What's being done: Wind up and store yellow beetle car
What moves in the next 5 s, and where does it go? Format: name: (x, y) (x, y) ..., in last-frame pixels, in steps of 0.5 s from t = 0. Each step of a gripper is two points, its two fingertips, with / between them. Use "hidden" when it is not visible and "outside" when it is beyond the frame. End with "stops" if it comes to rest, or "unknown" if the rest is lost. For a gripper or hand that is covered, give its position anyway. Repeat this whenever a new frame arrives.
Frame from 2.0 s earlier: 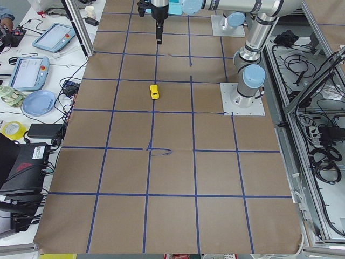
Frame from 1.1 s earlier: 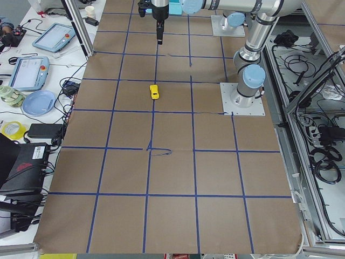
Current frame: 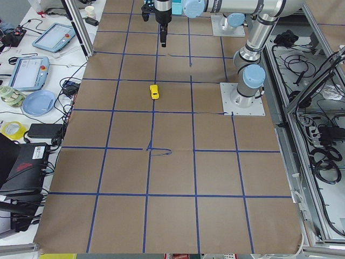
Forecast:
robot's left gripper: (164, 47)/(165, 36) (163, 48)/(164, 37) (163, 48)/(164, 37) (162, 49)/(165, 38) (159, 58)/(167, 48) (150, 74)/(163, 68) (145, 85)/(159, 83) (147, 91)/(159, 89) (149, 93)/(160, 92) stops

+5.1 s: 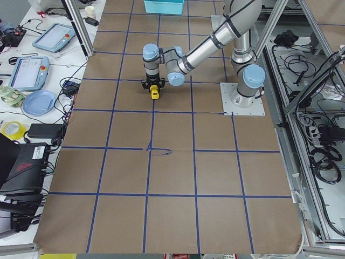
yellow beetle toy car: (154, 92) (154, 92) (154, 94) (154, 96) (154, 101) (155, 105) (154, 100) (153, 80) (152, 59) hidden hidden
robot's left gripper: (150, 92)/(159, 91) (152, 92)/(158, 92) (152, 93)/(158, 93) (151, 97)/(158, 97) (151, 102)/(158, 102) (152, 106)/(158, 106) (151, 107)/(159, 106) (147, 106)/(161, 105) (147, 106)/(161, 105) (146, 102)/(160, 101) (142, 78)/(155, 74)

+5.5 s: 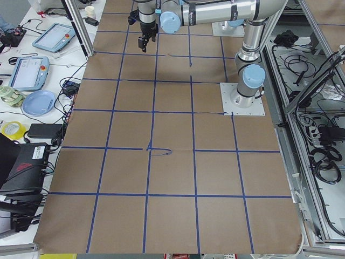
yellow beetle toy car: hidden hidden hidden (150, 26) (150, 26) (150, 26) (149, 23) (147, 19) hidden hidden hidden
robot's left gripper: (145, 52)/(154, 43) (154, 44)/(157, 33) stops
robot's right gripper: (162, 0)/outside (159, 6)/(151, 0) (156, 13)/(146, 10) (157, 18)/(146, 16) (157, 22)/(146, 21) (158, 25)/(147, 25) (156, 27)/(150, 27) (151, 22)/(146, 21) outside outside outside

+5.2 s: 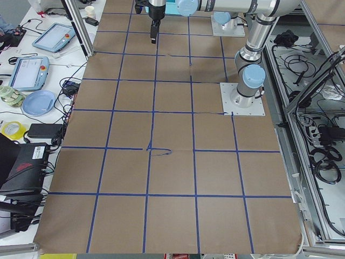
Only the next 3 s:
robot's right gripper: outside (169, 1)/(163, 1) outside outside outside outside outside

